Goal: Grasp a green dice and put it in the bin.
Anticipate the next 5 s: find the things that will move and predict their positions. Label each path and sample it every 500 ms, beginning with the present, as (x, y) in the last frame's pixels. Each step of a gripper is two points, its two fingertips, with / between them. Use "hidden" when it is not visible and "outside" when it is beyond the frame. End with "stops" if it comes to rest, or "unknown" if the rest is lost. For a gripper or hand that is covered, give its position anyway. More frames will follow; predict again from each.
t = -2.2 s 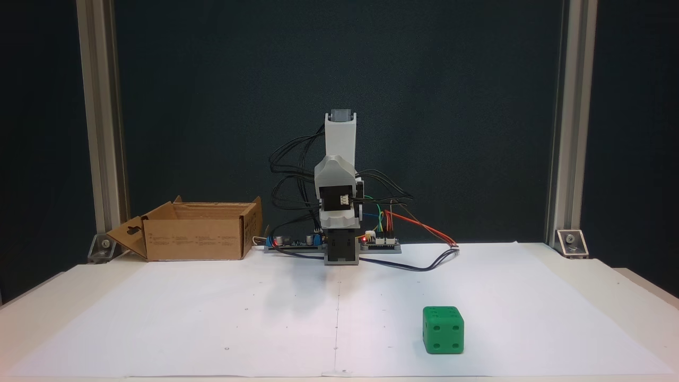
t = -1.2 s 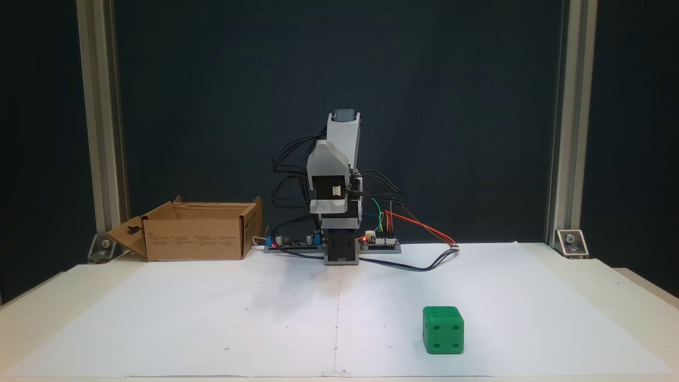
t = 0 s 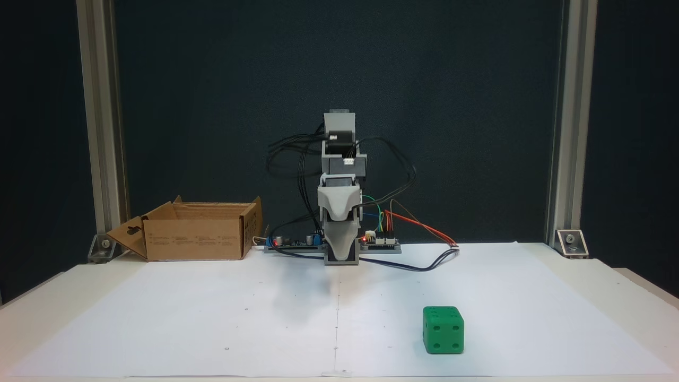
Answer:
gripper: (346, 174)/(347, 218) (367, 160)/(368, 191) (440, 168)/(429, 190) (510, 227)/(489, 241) (495, 247)/(483, 254) (491, 259)/(482, 266) (489, 297)/(480, 296) (488, 301)/(480, 300) (487, 331)/(478, 323) (486, 357)/(478, 344) (486, 365)/(479, 353)

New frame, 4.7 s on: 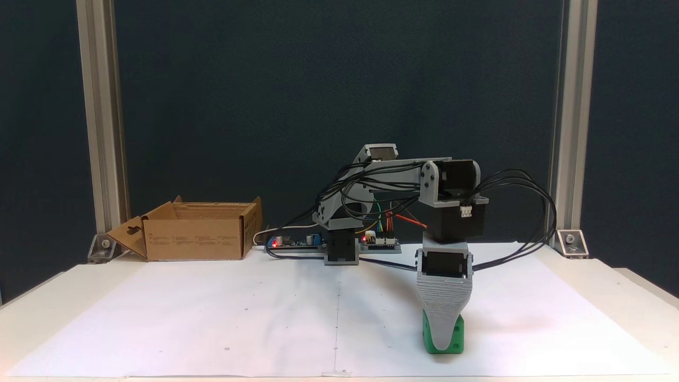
green dice: (443, 330) (443, 330) (443, 328) (447, 244) (387, 188) (253, 168) (204, 171) (209, 208) hidden hidden hidden
gripper: (488, 364)/(480, 351) (485, 366)/(479, 355) (486, 370)/(482, 364) (490, 292)/(486, 292) (421, 193)/(426, 204) (193, 138)/(208, 157) (151, 153)/(166, 164) (162, 204)/(180, 210) (129, 153)/(158, 173) (186, 113)/(210, 154) (385, 210)/(378, 244)

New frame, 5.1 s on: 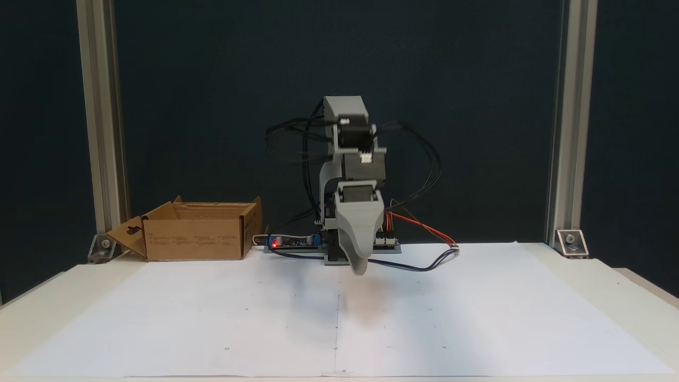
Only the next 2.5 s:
gripper: (381, 228)/(375, 259) (320, 136)/(323, 186) (337, 144)/(338, 190) (334, 138)/(335, 181) (334, 137)/(334, 180) unknown

